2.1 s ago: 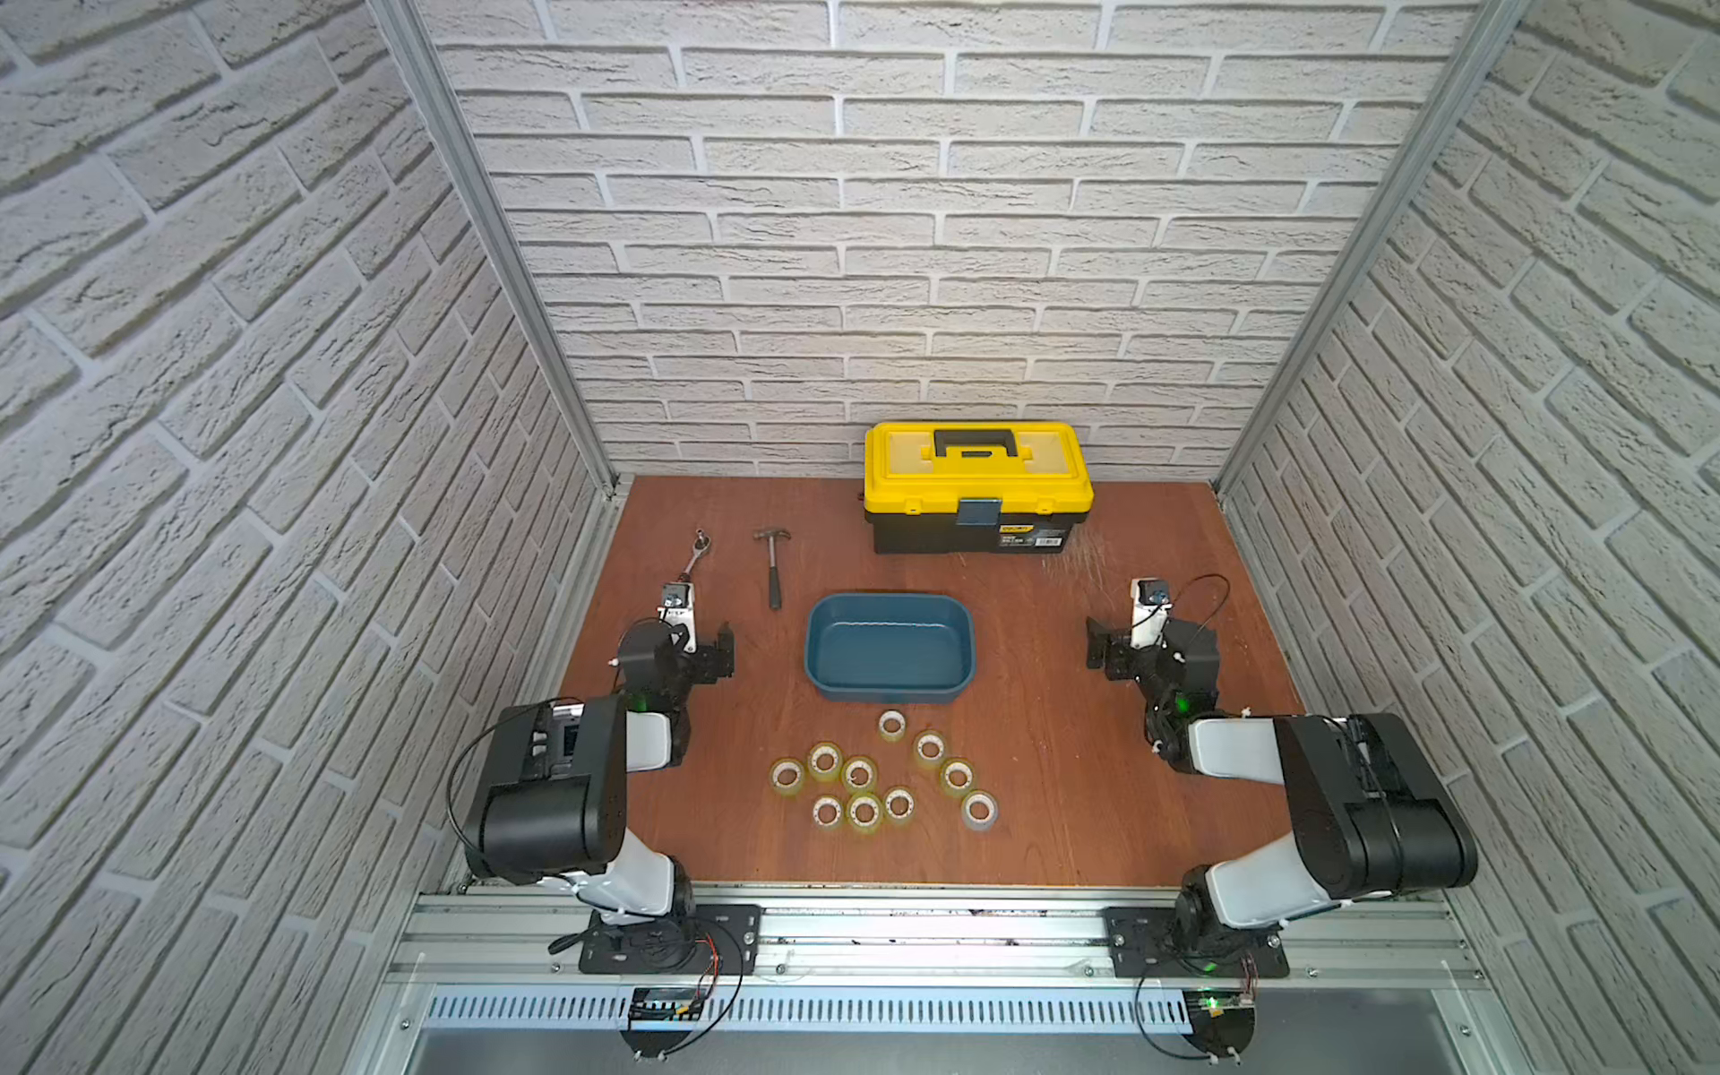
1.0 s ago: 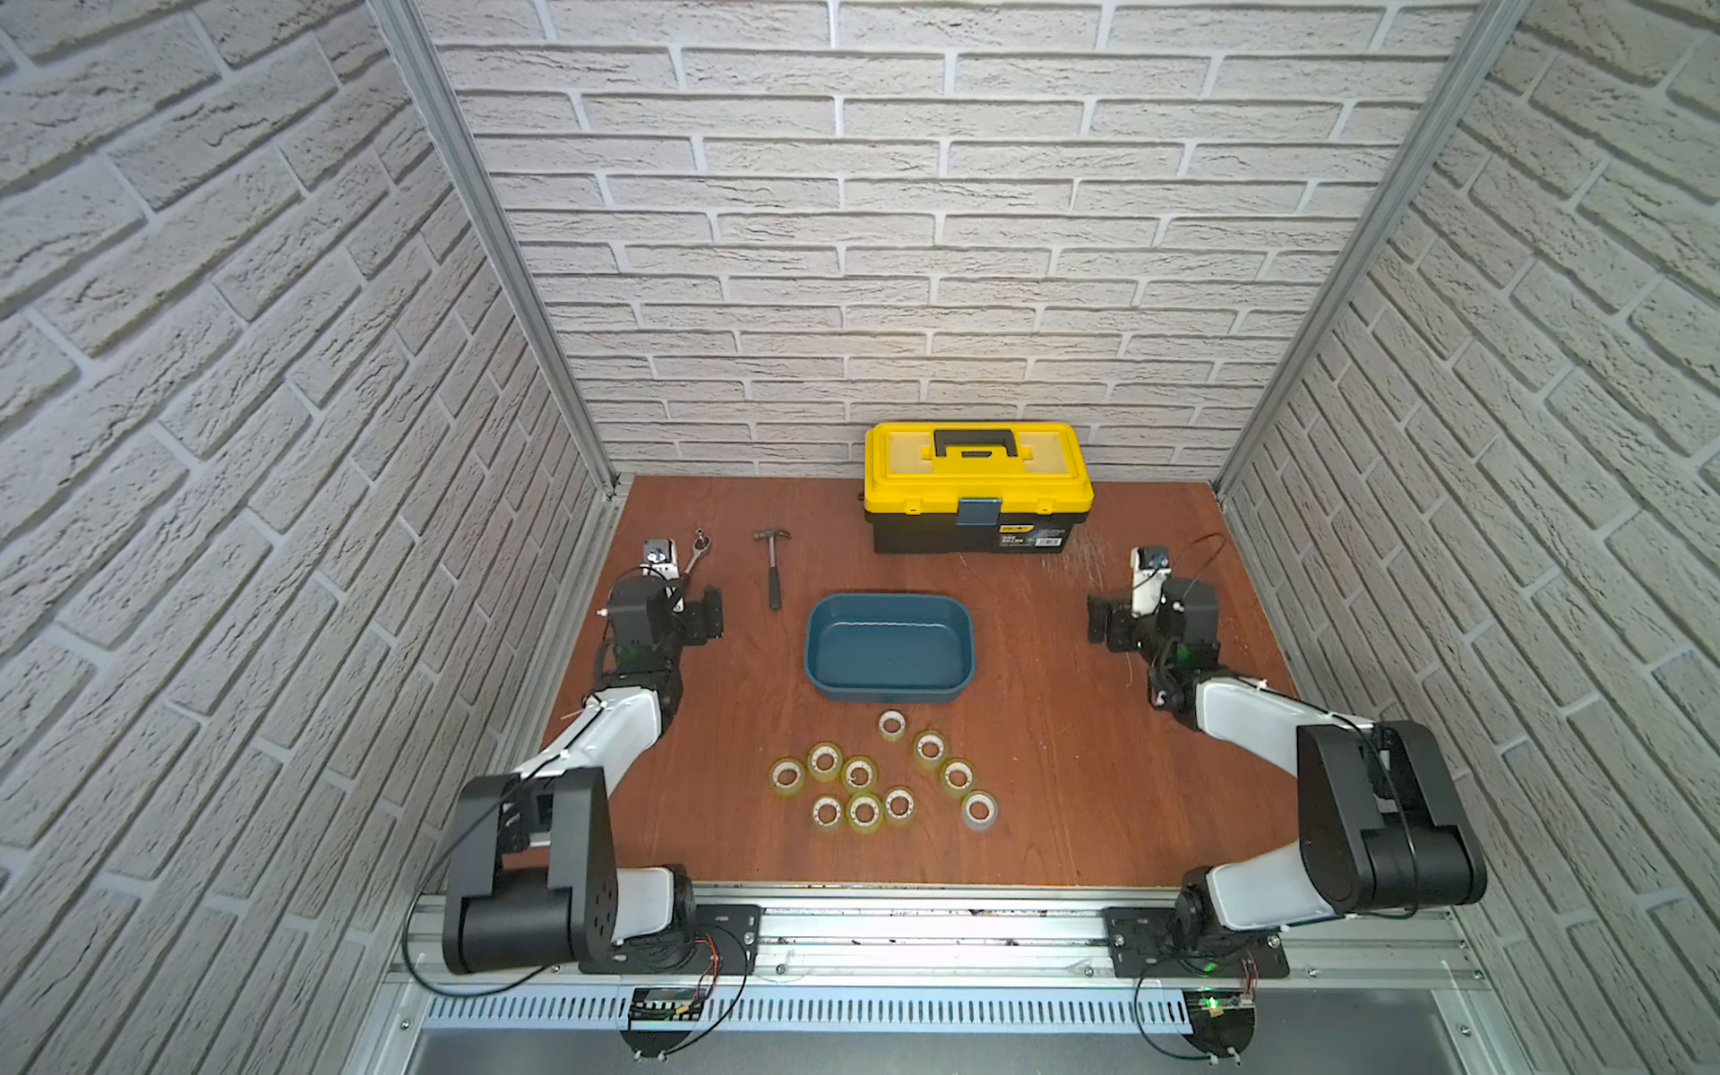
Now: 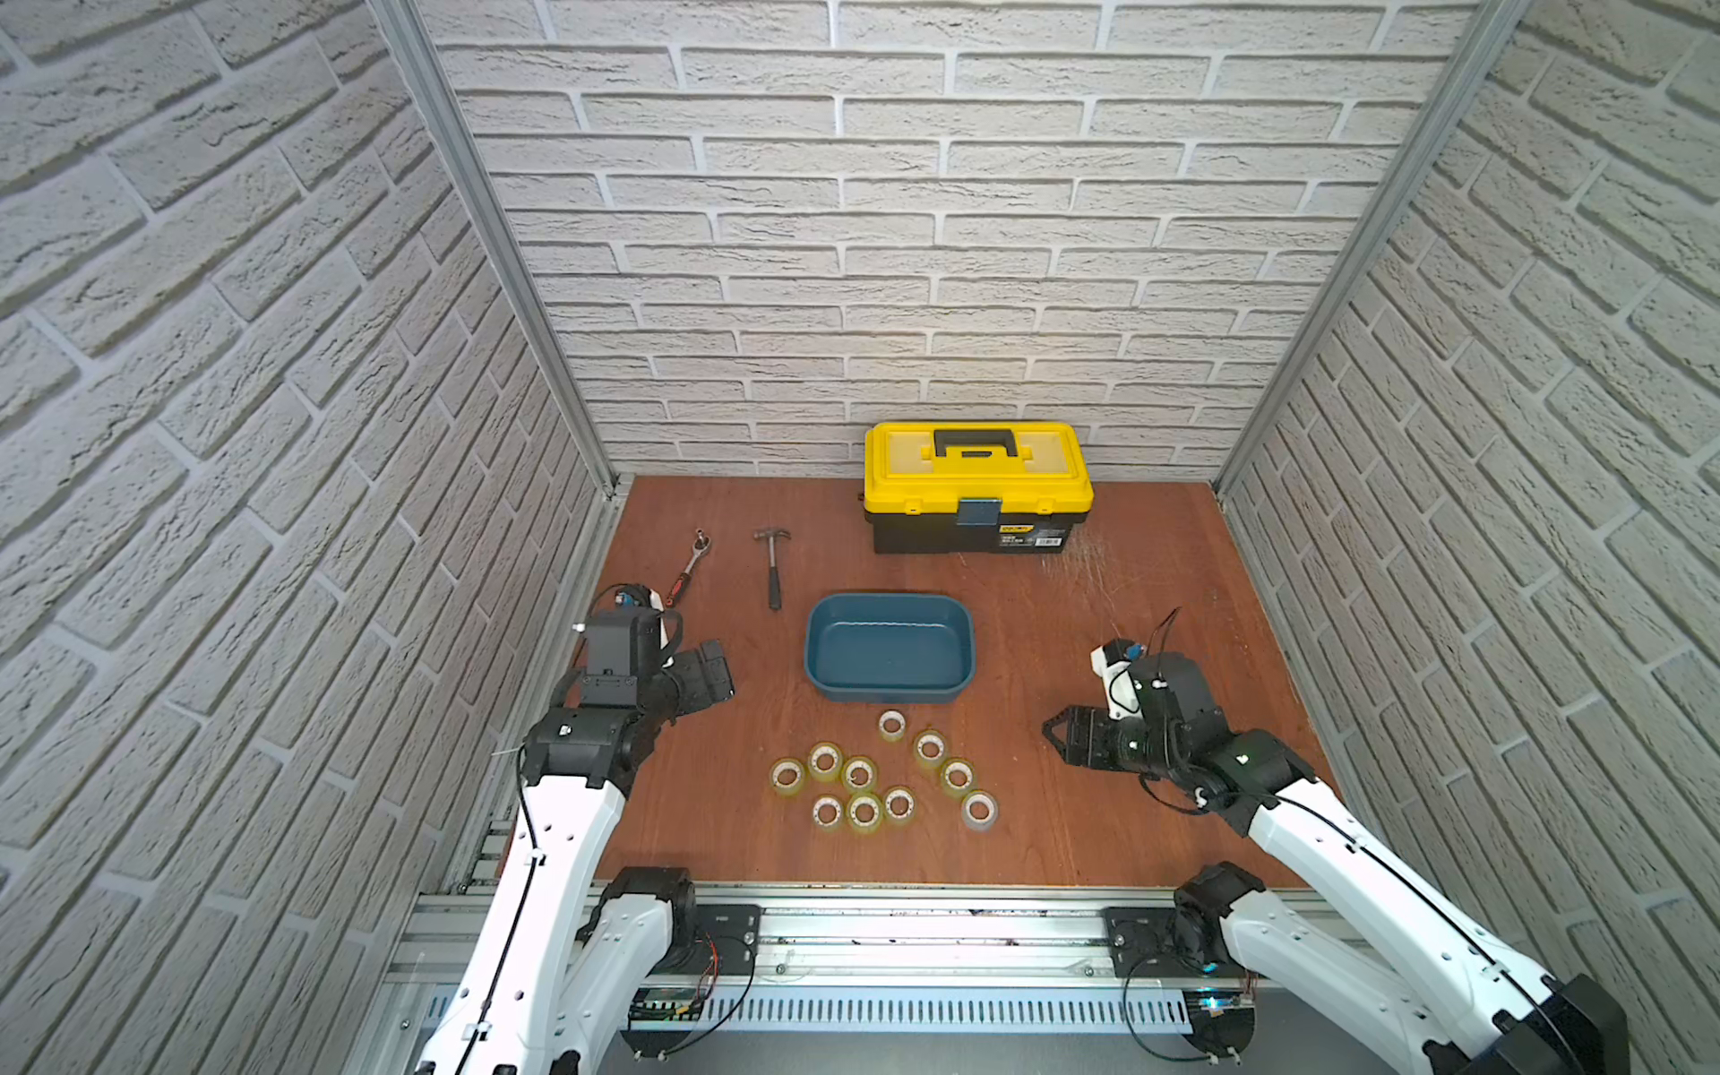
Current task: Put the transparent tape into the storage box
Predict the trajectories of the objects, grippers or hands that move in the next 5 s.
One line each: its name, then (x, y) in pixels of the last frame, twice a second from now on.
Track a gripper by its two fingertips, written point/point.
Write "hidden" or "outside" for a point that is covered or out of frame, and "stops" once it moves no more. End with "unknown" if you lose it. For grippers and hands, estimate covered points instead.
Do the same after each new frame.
clear tape roll: (978, 809) (978, 809) (978, 809) (978, 809) (980, 800) (960, 748) (882, 668) (843, 647) stops
robot's left gripper: (650, 679)/(721, 658) (653, 681)/(725, 662) (655, 681)/(726, 662) (656, 680)/(727, 662) (656, 681)/(727, 663) (665, 610)/(736, 602) (651, 611)/(724, 603) (653, 612)/(725, 604) (658, 611)/(729, 604) (664, 612)/(735, 606) (711, 628)/(781, 631)
robot's right gripper: (1044, 730)/(1085, 733) (1004, 780)/(1037, 776) (974, 803)/(1003, 794) (976, 809)/(1003, 800) (990, 812)/(998, 809) (976, 745)/(984, 741) (882, 652)/(890, 649) (855, 642)/(862, 640) (839, 632)/(859, 629) (834, 618)/(861, 613) (879, 645)/(903, 637)

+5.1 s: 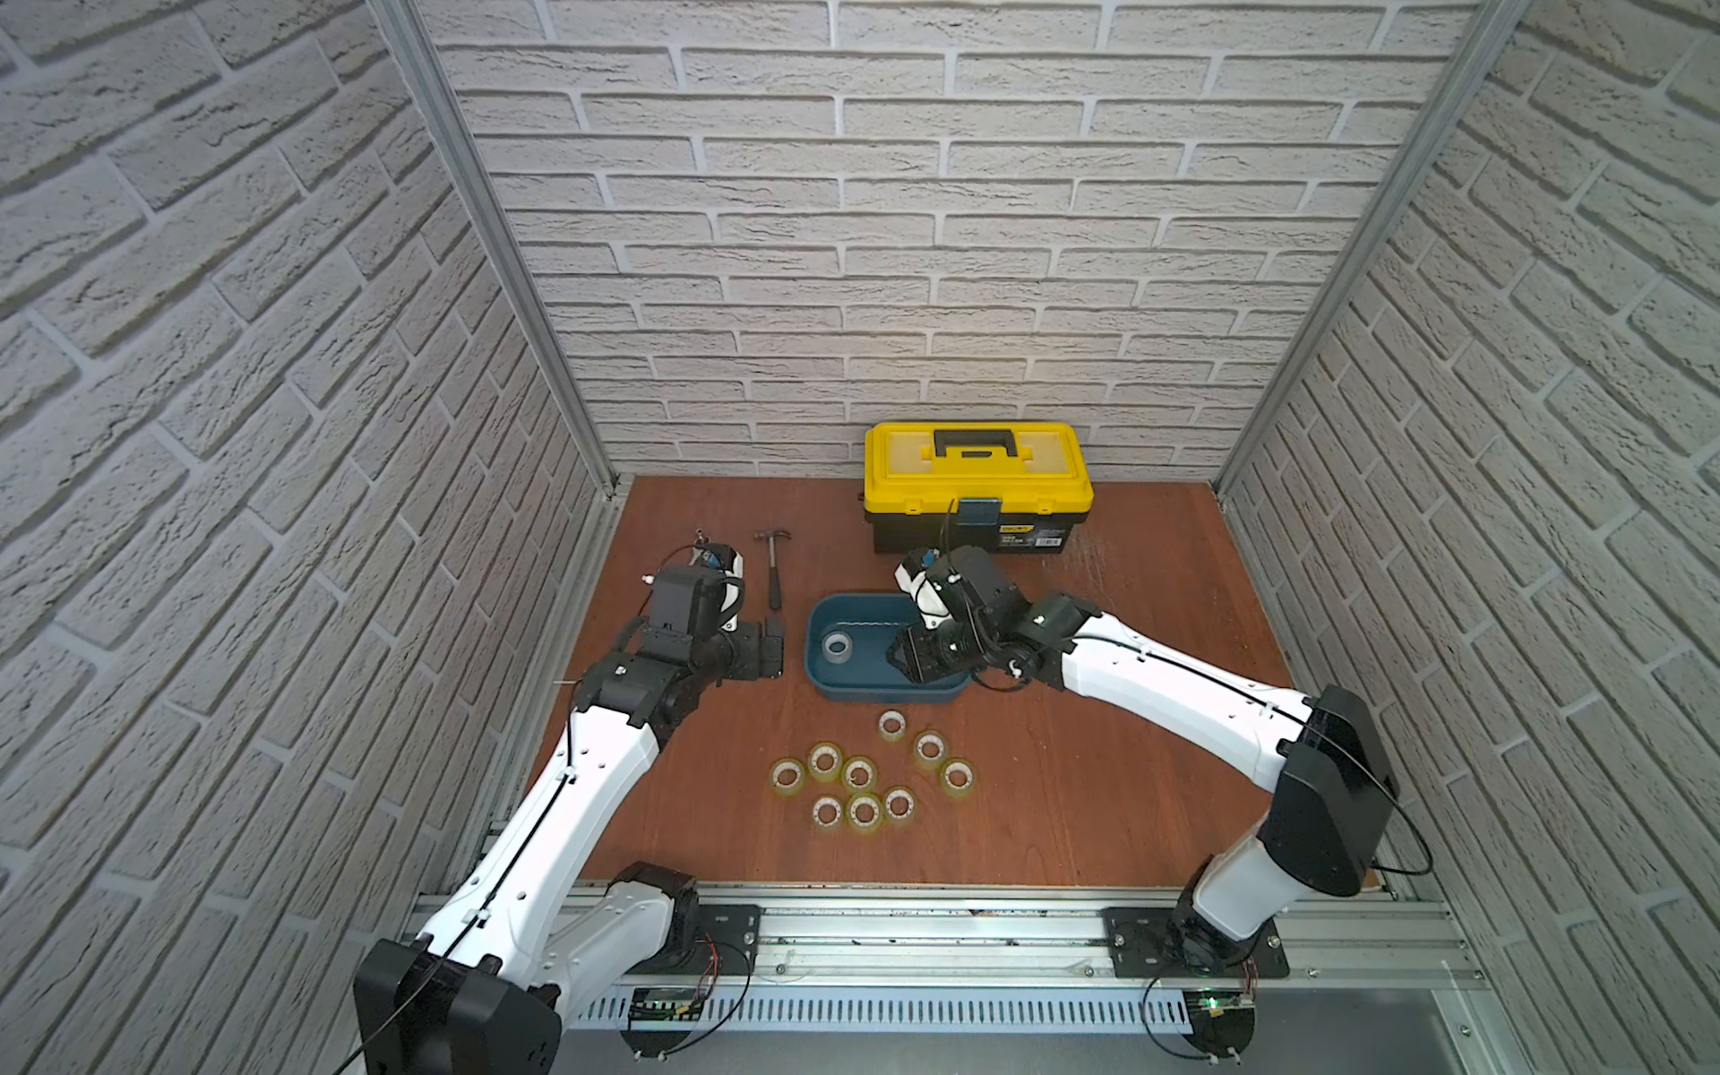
yellowish tape roll: (957, 779) (957, 779) (957, 779) (957, 779) (957, 779) (965, 772) (965, 751) (903, 664) (879, 645) stops
robot's left gripper: (710, 629)/(780, 632) (679, 625)/(755, 628) (675, 633)/(749, 633) (676, 633)/(750, 633) (679, 634)/(752, 634) (679, 634)/(752, 634) (683, 630)/(756, 631) (677, 606)/(748, 604) stops
robot's right gripper: (888, 656)/(911, 648) (932, 703)/(955, 693) (966, 746)/(991, 737) (956, 767)/(982, 758) (960, 780)/(985, 771) (969, 777)/(978, 773) (979, 750)/(988, 746) (917, 658)/(926, 655) (887, 641)/(896, 639) (880, 642)/(893, 640) (858, 631)/(878, 628)

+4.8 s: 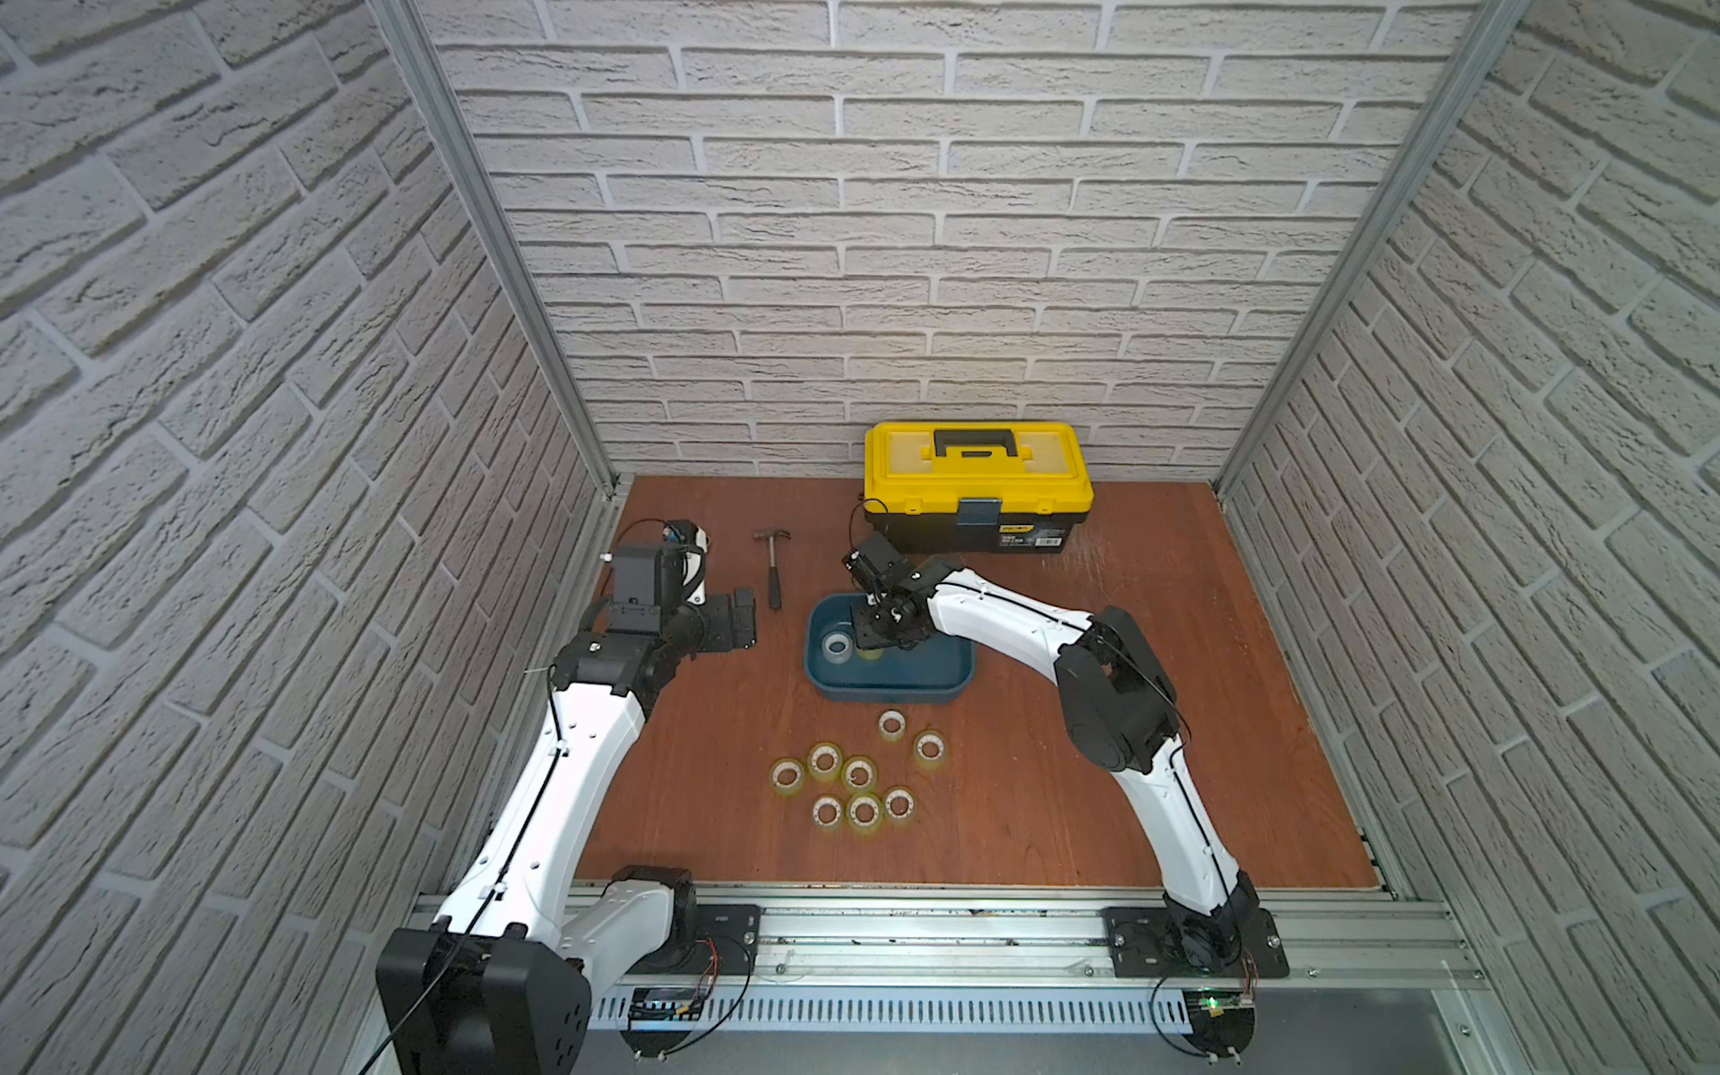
yellowish tape roll: (930, 750) (930, 750) (930, 750) (930, 750) (930, 750) (930, 750) (930, 750) (930, 750) (926, 747) (920, 701) (893, 663)
robot's left gripper: (683, 608)/(753, 605) (699, 616)/(768, 612) (711, 667)/(783, 666) (689, 679)/(763, 678) (685, 685)/(760, 684) (679, 683)/(755, 683) (679, 683)/(756, 683) (682, 683)/(757, 684) (683, 683)/(758, 683) (691, 642)/(768, 644) (689, 591)/(760, 593)
robot's right gripper: (863, 634)/(883, 630) (872, 610)/(894, 607) (949, 691)/(970, 685) (958, 726)/(979, 723) (942, 734)/(963, 731) (939, 741)/(960, 739) (935, 750)/(954, 747) (936, 752)/(951, 750) (943, 757)/(950, 756) (961, 724)/(968, 723) (902, 651)/(908, 650)

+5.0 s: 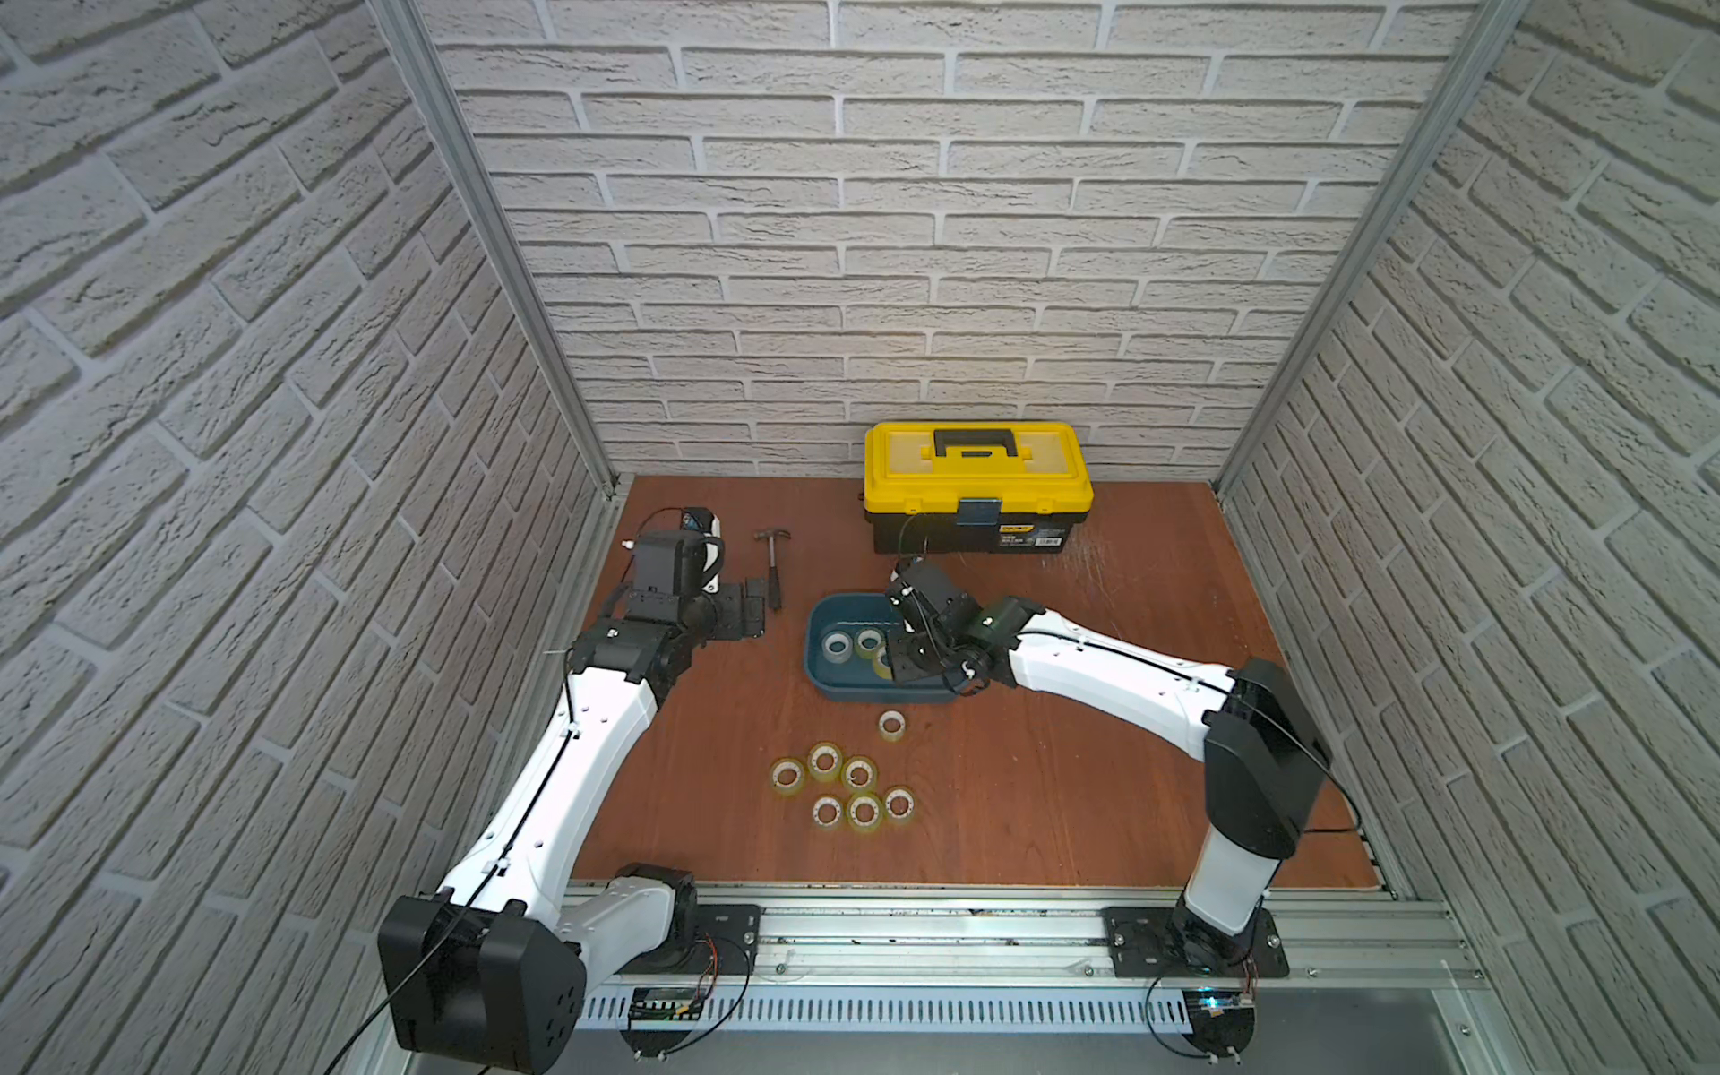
small transparent tape roll: (898, 804) (898, 804) (898, 804) (898, 804) (898, 804) (898, 804) (898, 804) (898, 804) (898, 804) (904, 802) (907, 765)
robot's left gripper: (689, 592)/(760, 594) (691, 592)/(762, 596) (695, 593)/(765, 597) (699, 594)/(768, 598) (715, 631)/(785, 631) (704, 688)/(775, 683) (711, 711)/(780, 697) stops
robot's right gripper: (900, 650)/(906, 649) (907, 644)/(913, 643) (903, 638)/(908, 637) (894, 638)/(917, 635) (913, 620)/(933, 616) (922, 732)/(941, 724) (905, 787)/(926, 777) (904, 801)/(925, 789) (903, 809)/(918, 800) (913, 803)/(921, 799) (926, 784)/(933, 780)

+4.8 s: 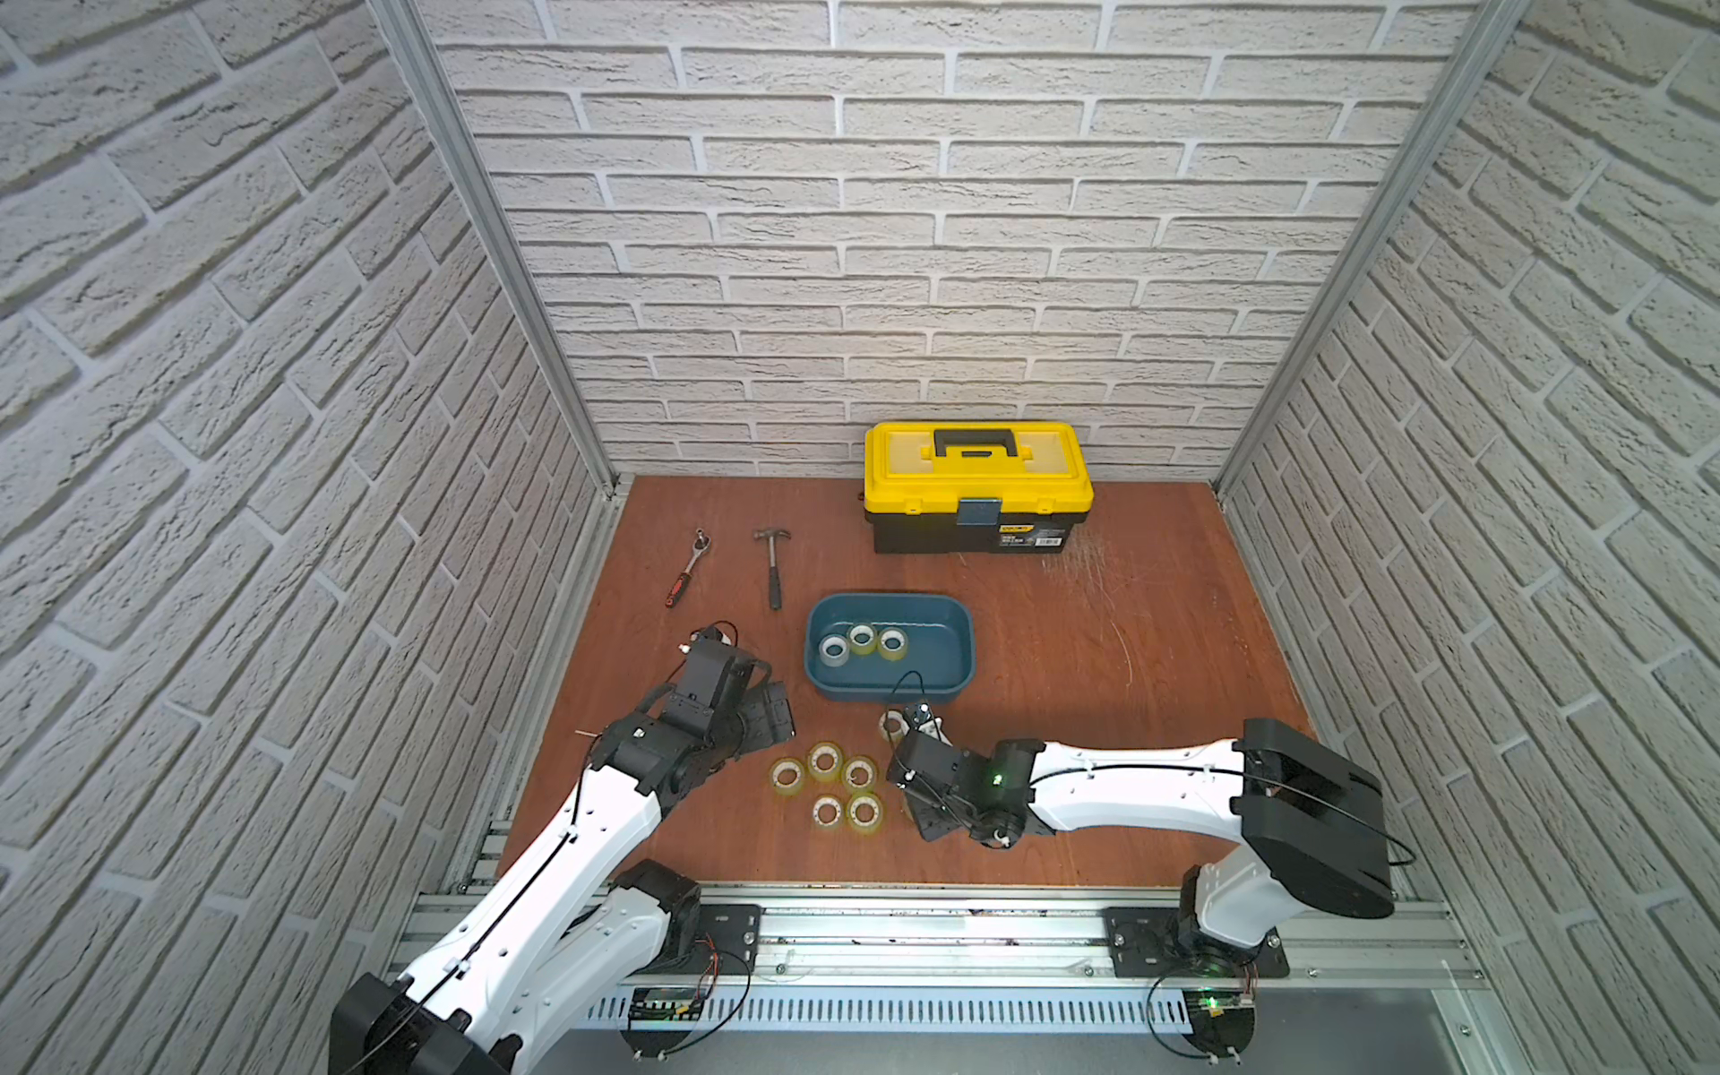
small transparent tape roll: (908, 801) (904, 710) (911, 656) (914, 650) (917, 649) (919, 648) hidden (919, 648) (919, 648) (919, 648) hidden
robot's left gripper: (719, 725)/(786, 706) (706, 701)/(776, 683) (719, 674)/(789, 661) (718, 673)/(788, 662) (718, 679)/(787, 668) (706, 667)/(778, 654) (697, 686)/(769, 672) stops
robot's right gripper: (923, 796)/(931, 793) (918, 724)/(925, 721) (915, 646)/(922, 644) (923, 644)/(930, 642) (924, 644)/(941, 637) (920, 617)/(944, 608) (899, 721)/(921, 709) (874, 738)/(894, 727) (870, 736)/(888, 725) (884, 752)/(892, 747) (896, 739)/(902, 735)

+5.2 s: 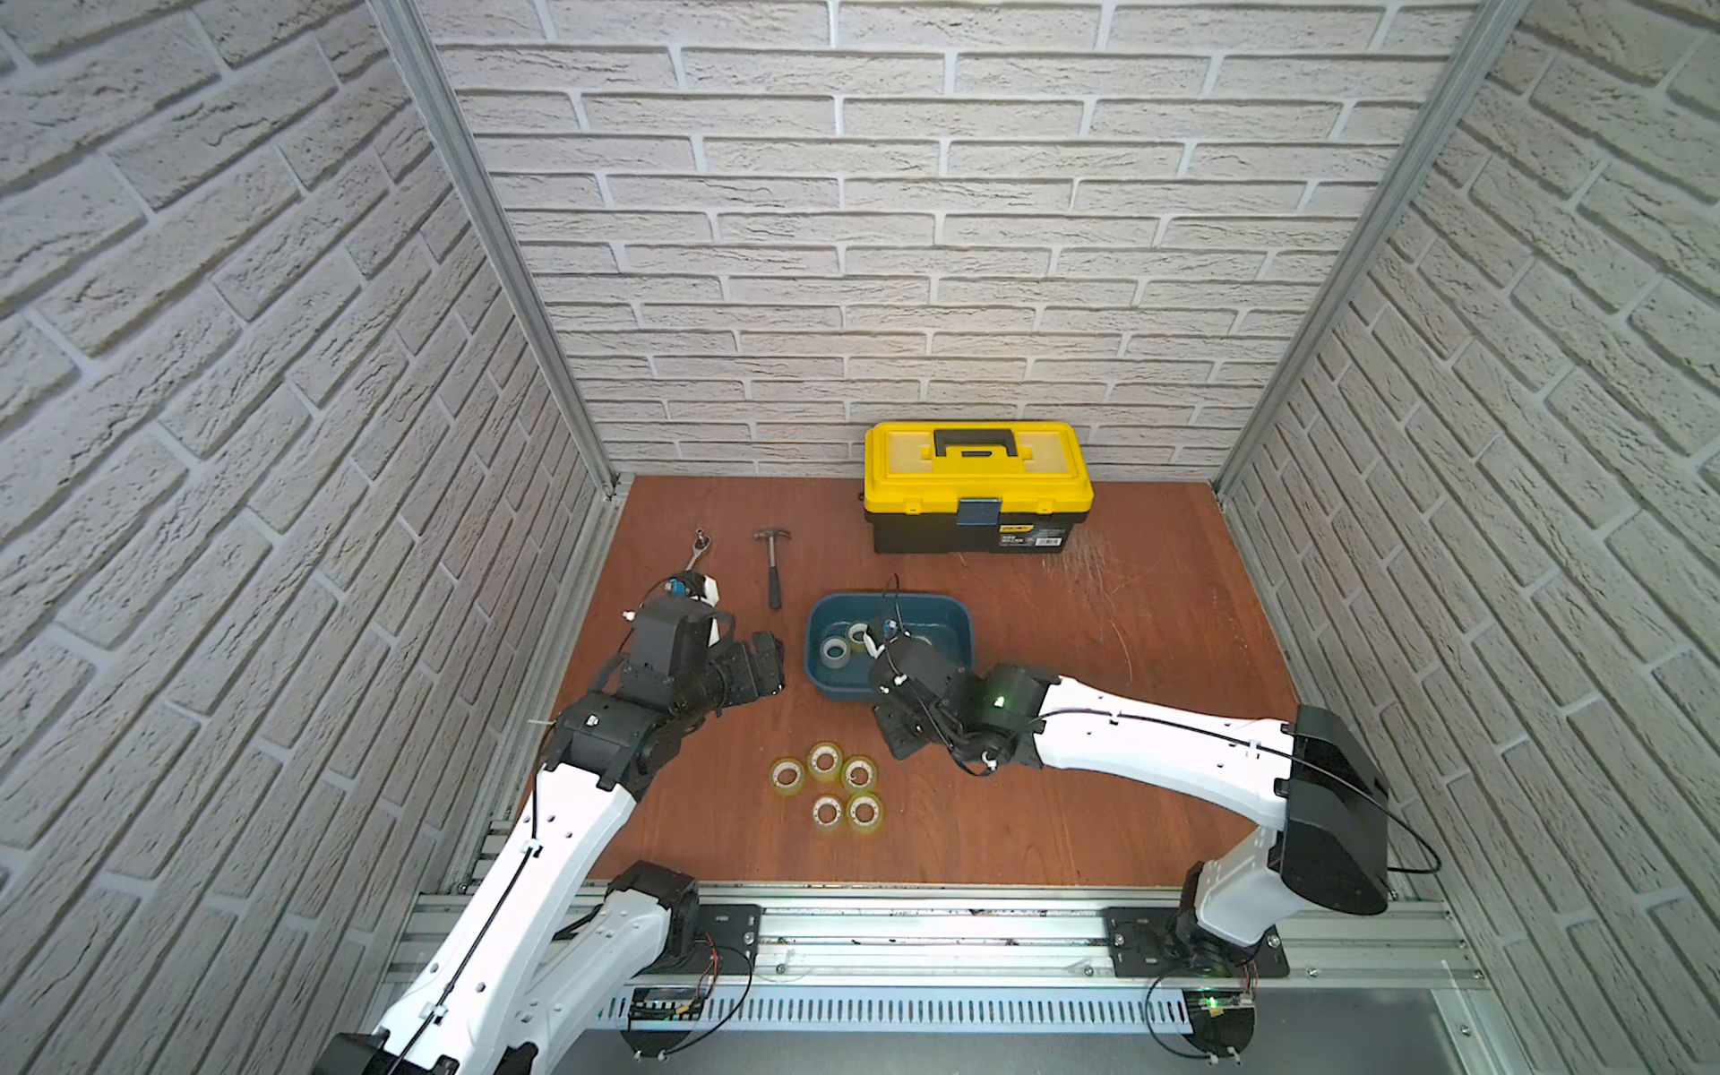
yellowish tape roll: (857, 774) (857, 774) (857, 774) (857, 774) (857, 774) (857, 774) (857, 774) (857, 774) (857, 774) (863, 766) (857, 709)
robot's left gripper: (713, 664)/(781, 648) (725, 659)/(794, 647) (730, 662)/(798, 650) (726, 652)/(795, 643) (687, 584)/(757, 581) (693, 619)/(760, 618) stops
robot's right gripper: (888, 703)/(894, 700) (909, 657)/(915, 654) (902, 679)/(917, 674) (903, 655)/(926, 648) (902, 678)/(922, 669) (867, 740)/(885, 729) (858, 765)/(876, 755) (863, 768)/(881, 758) (864, 770)/(879, 761) (873, 763)/(879, 758) (869, 691)/(876, 686)

